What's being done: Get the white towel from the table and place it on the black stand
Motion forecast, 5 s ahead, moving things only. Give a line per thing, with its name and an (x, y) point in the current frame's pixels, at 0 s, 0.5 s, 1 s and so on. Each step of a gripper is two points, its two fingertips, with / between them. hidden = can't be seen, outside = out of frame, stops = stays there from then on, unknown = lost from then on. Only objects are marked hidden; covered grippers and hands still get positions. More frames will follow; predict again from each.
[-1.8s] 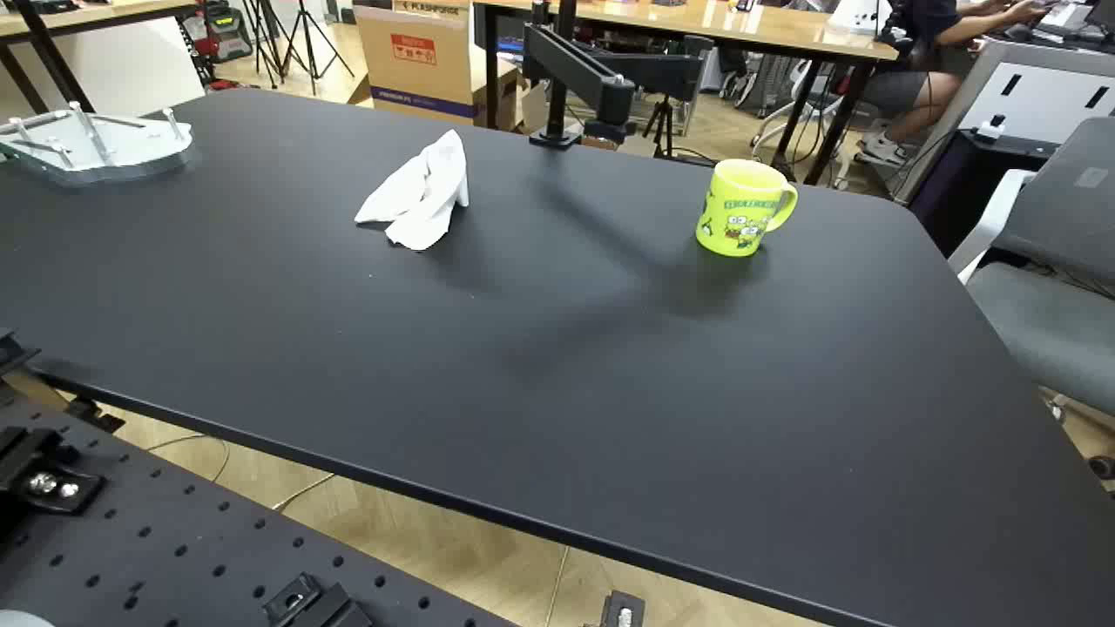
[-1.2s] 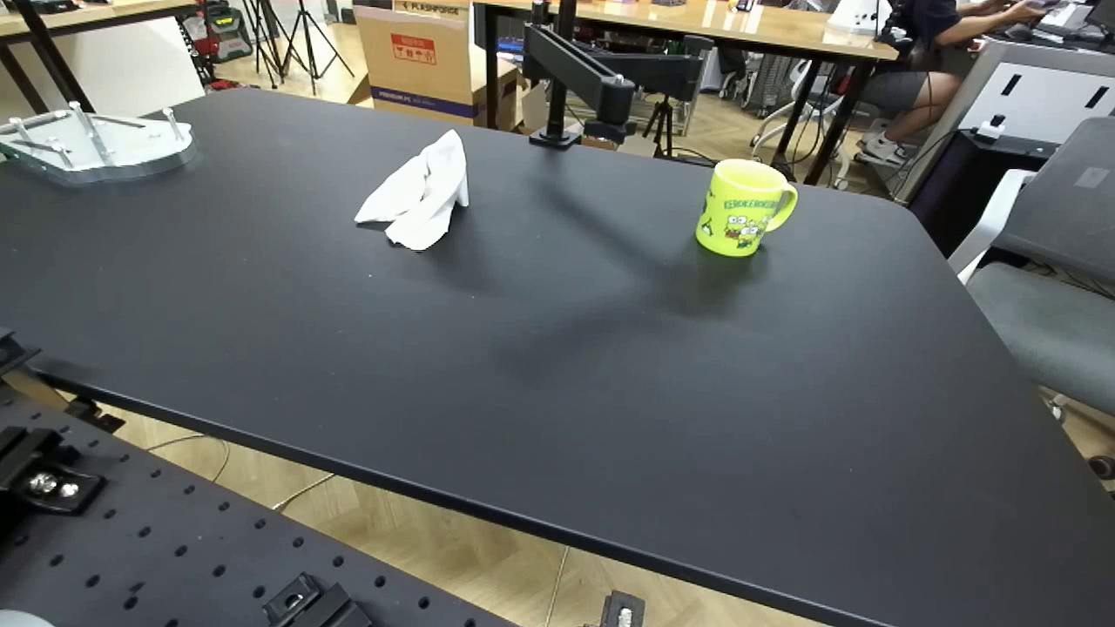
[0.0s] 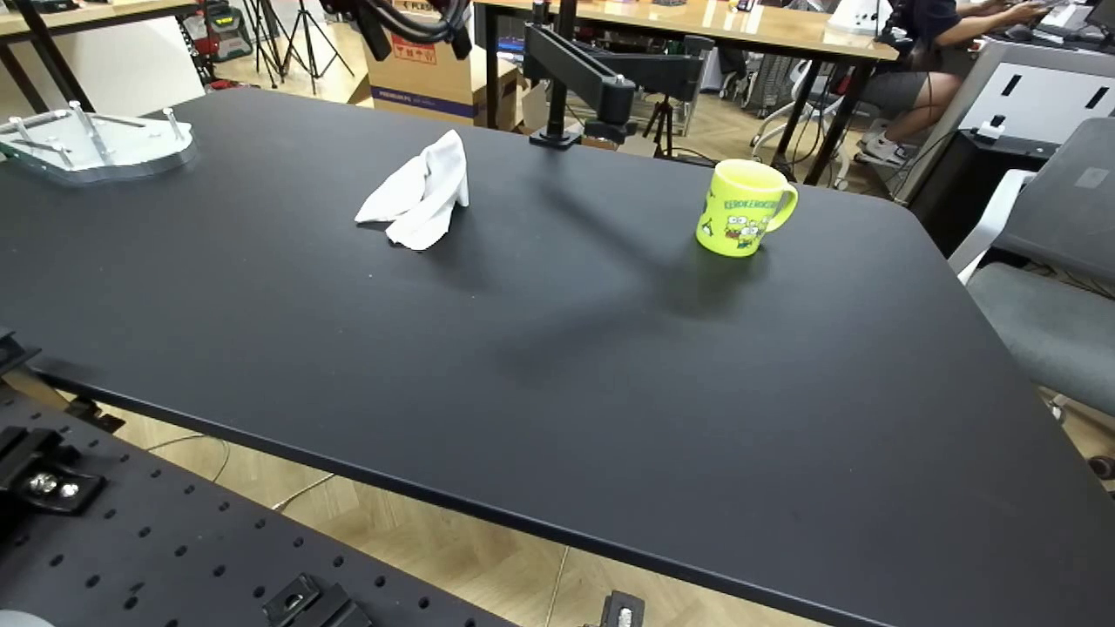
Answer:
white towel: (418, 193) (418, 193) (418, 193) (418, 193) (418, 193) (429, 181) (442, 112) (483, 26) (531, 26) (558, 70) (573, 84)
black two-finger robot gripper: (382, 57)/(462, 56) (387, 85)/(470, 84) (393, 112)/(477, 112) (403, 134)/(478, 135) (422, 145)/(465, 148) (432, 121)/(454, 126) outside outside outside outside (606, 21)/(631, 37)

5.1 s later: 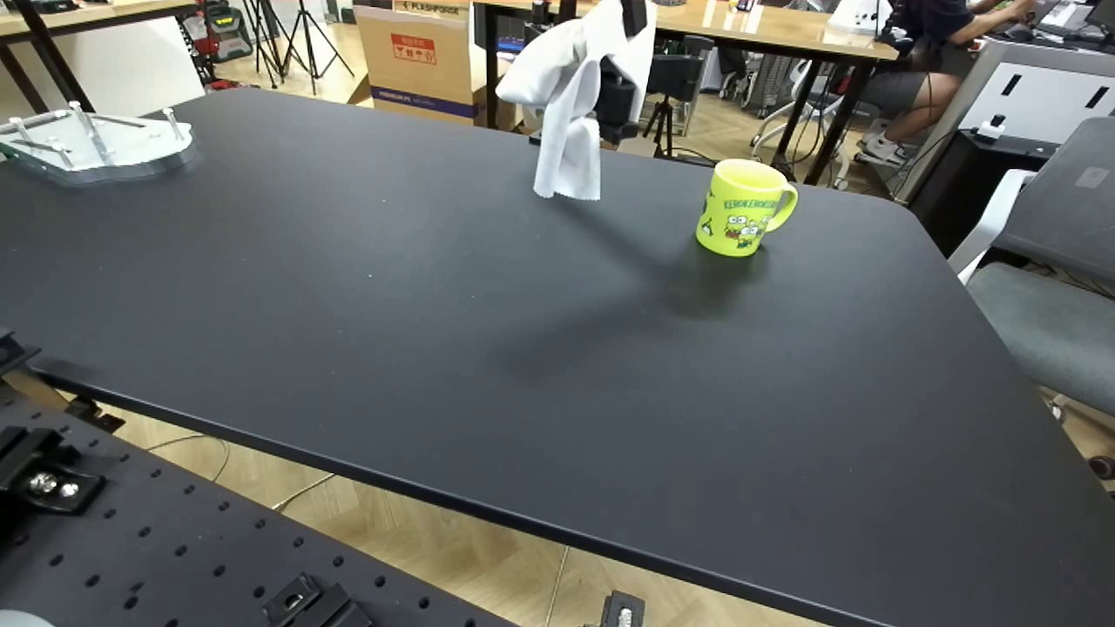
white towel: (575, 84) (575, 93) (566, 117) (543, 215) (528, 284) (528, 284) (528, 284) (528, 284) (529, 285) (548, 280) (539, 258)
black two-finger robot gripper: (606, 21)/(631, 37) (579, 23)/(649, 50) outside (561, 42)/(611, 42) (506, 72)/(544, 71) (411, 135)/(467, 135) (422, 195)/(502, 178) (435, 247)/(515, 231) (457, 298)/(520, 276) (492, 309)/(518, 298) (479, 259)/(495, 253)

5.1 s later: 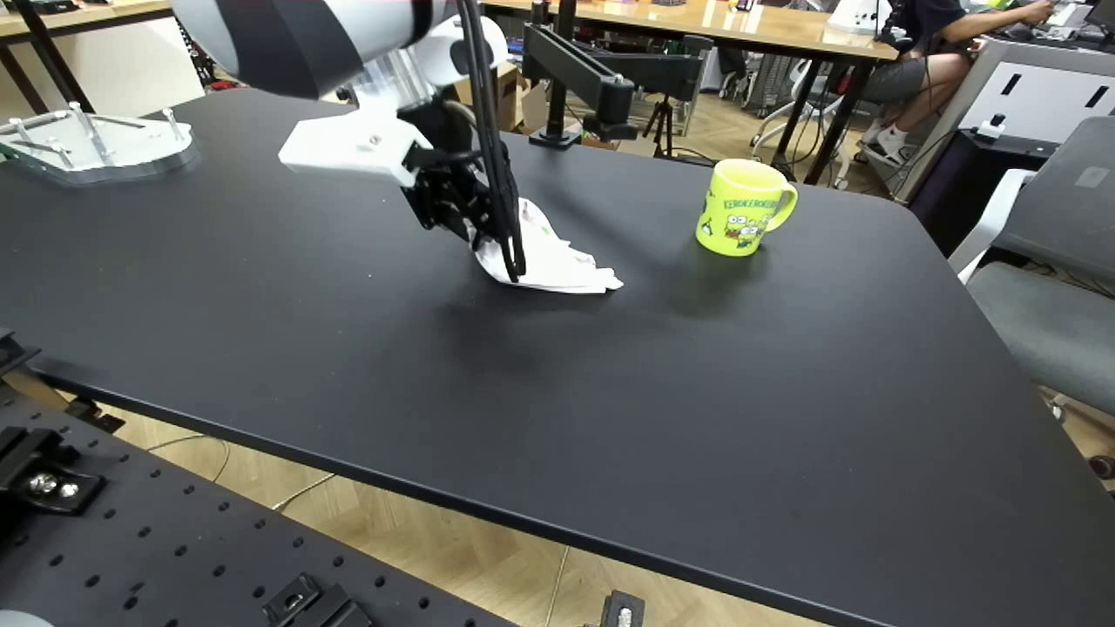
white towel: (535, 251) (510, 202) (508, 123) (525, 51) (538, 29) (551, 45) (564, 61) (575, 71) (579, 73) (580, 84) (585, 99)
black two-finger robot gripper: (472, 242)/(488, 237) (462, 167)/(478, 163) (497, 67)/(511, 65) (517, 2)/(531, 0) outside outside (591, 30)/(603, 42) (610, 45)/(623, 62) (623, 64)/(656, 86) (615, 68)/(672, 92) outside

